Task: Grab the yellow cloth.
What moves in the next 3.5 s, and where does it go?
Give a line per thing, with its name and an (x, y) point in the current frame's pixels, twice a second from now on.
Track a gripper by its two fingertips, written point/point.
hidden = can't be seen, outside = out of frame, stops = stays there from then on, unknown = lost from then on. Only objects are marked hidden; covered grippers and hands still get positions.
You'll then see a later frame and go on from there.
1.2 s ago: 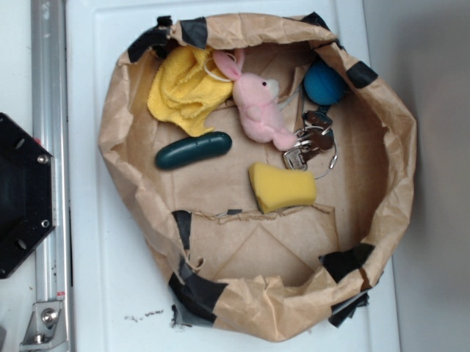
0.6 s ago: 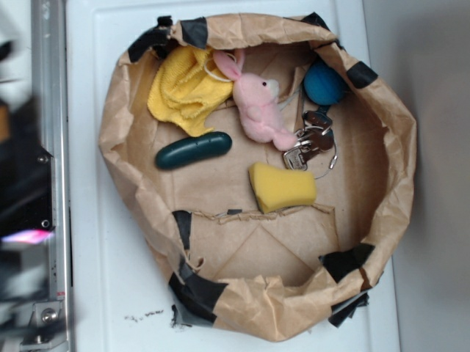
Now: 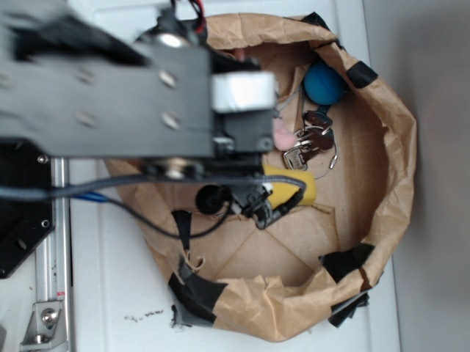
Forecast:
yellow cloth: hidden (189, 89) (191, 88) (194, 82) (197, 74) (204, 68) (245, 122) (283, 175)
pink plush bunny: (258, 104) (258, 104) (258, 104) (258, 104) (255, 110) (249, 125) (228, 128) (206, 128)
dark green toy cucumber: hidden (193, 150) (194, 150) (193, 154) (188, 168) (189, 169) (191, 164) (192, 159)
black robot gripper: (250, 176)/(239, 70) (229, 151)/(221, 65) (210, 136)/(203, 63) (199, 128)/(195, 61) (195, 104)/(194, 60) (195, 78)/(197, 61) (229, 124)/(233, 106) (261, 170)/(268, 152)

